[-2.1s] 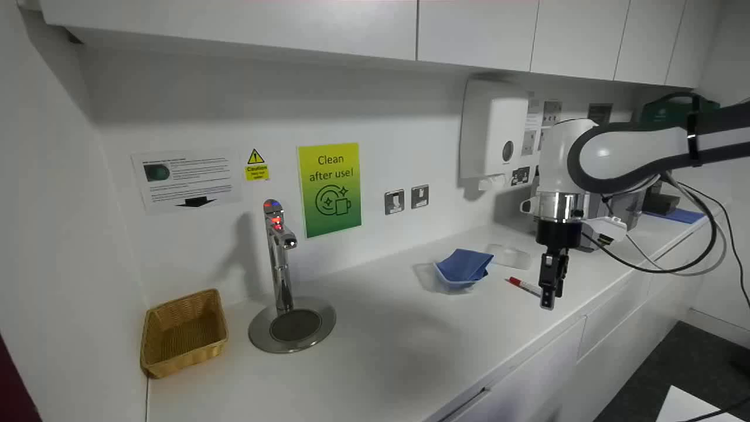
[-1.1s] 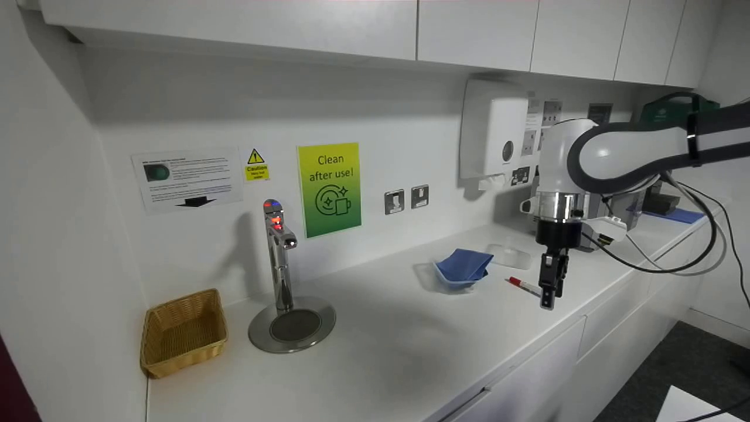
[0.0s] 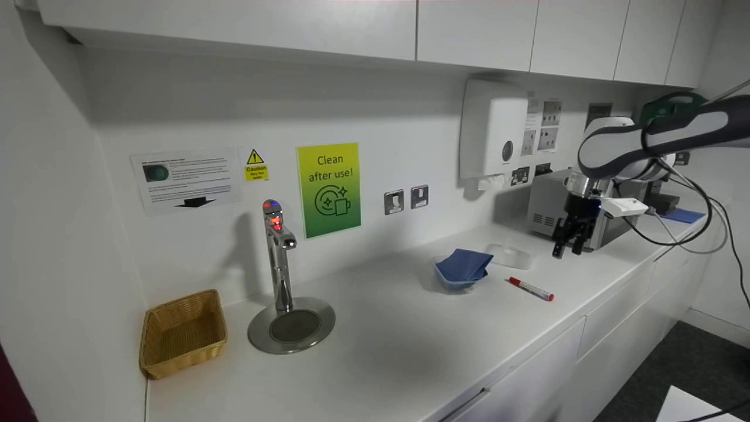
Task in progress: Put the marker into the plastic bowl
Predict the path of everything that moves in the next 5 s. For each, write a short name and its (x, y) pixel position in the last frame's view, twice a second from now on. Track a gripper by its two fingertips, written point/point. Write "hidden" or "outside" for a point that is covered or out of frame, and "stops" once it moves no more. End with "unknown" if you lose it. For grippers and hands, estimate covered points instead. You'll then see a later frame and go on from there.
gripper: (575, 254)/(557, 258) (569, 251)/(552, 258) (566, 256)/(549, 262) (556, 273)/(536, 277) (551, 278)/(530, 283) (553, 280)/(532, 286) (553, 280)/(535, 287) (551, 281)/(535, 290) stops

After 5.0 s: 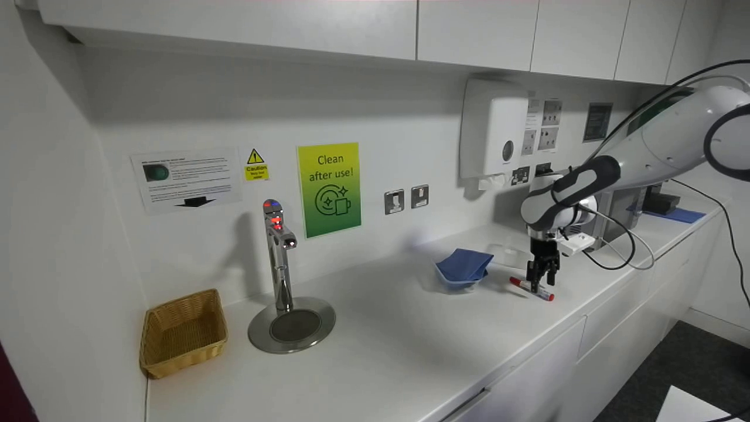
red-capped marker: (531, 288) (531, 288) (534, 287) (527, 268) (516, 247) (514, 235) (517, 228) (519, 221) (516, 222) (511, 228) (510, 231)
gripper: (550, 284)/(536, 293) (549, 288)/(538, 296) (545, 291)/(542, 294) (536, 274)/(532, 276) (524, 255)/(519, 255) (515, 235)/(509, 234) (521, 228)/(516, 226) (522, 230)/(517, 227) (517, 233)/(511, 230) (512, 237)/(506, 235) (512, 241)/(506, 239)

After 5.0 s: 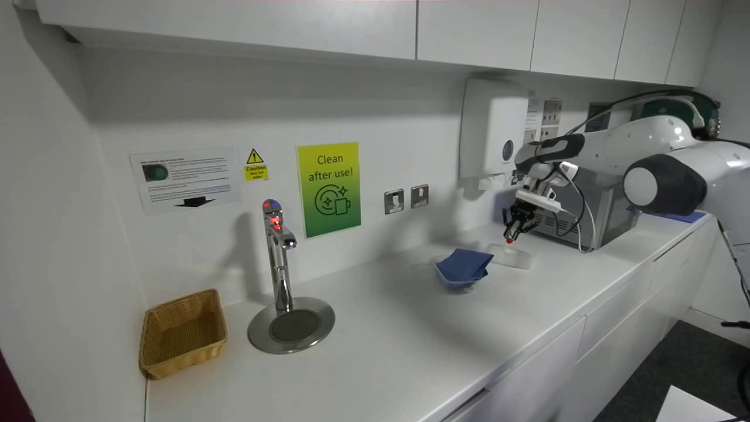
red-capped marker: (510, 231) (513, 238) (515, 242) (514, 244) (512, 245) (514, 246) (514, 255) stops
gripper: (512, 241)/(506, 239) (515, 246)/(510, 245) (518, 253)/(512, 252) (515, 253)/(510, 251) (513, 254)/(508, 252) (516, 254)/(510, 253) (523, 256)/(512, 253) (525, 244)/(502, 238) (541, 237)/(514, 238) (560, 244)/(540, 253) (561, 254)/(549, 268)

